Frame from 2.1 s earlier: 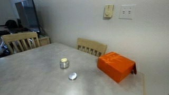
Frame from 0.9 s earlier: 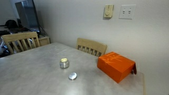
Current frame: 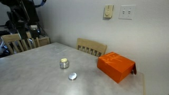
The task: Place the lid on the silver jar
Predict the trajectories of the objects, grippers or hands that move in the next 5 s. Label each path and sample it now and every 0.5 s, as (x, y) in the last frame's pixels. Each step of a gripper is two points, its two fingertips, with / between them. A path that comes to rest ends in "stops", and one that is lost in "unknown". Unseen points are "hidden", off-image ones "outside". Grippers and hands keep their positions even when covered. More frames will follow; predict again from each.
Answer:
gripper: (36, 36)/(25, 37) (53, 35)/(43, 35) (57, 47)/(47, 45) (58, 48)/(48, 46) (64, 54)/(55, 50) (70, 63)/(62, 58) (75, 67)/(68, 62) (75, 73)/(69, 67) (76, 77)/(71, 70) (76, 78)/(71, 70) (75, 78)/(70, 71)

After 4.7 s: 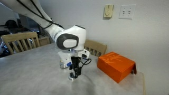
round silver lid: (73, 76) (73, 76) (73, 76) (72, 71) (67, 60) (63, 52) (63, 54) (64, 57) (64, 60) stops
gripper: (76, 78)/(71, 70) (75, 80)/(71, 72) (75, 79)/(71, 73) (75, 75)/(72, 71) (69, 60)/(66, 58) (66, 51)/(62, 51) (66, 52)/(61, 51) (67, 57)/(62, 56) (67, 60)/(62, 59) stops

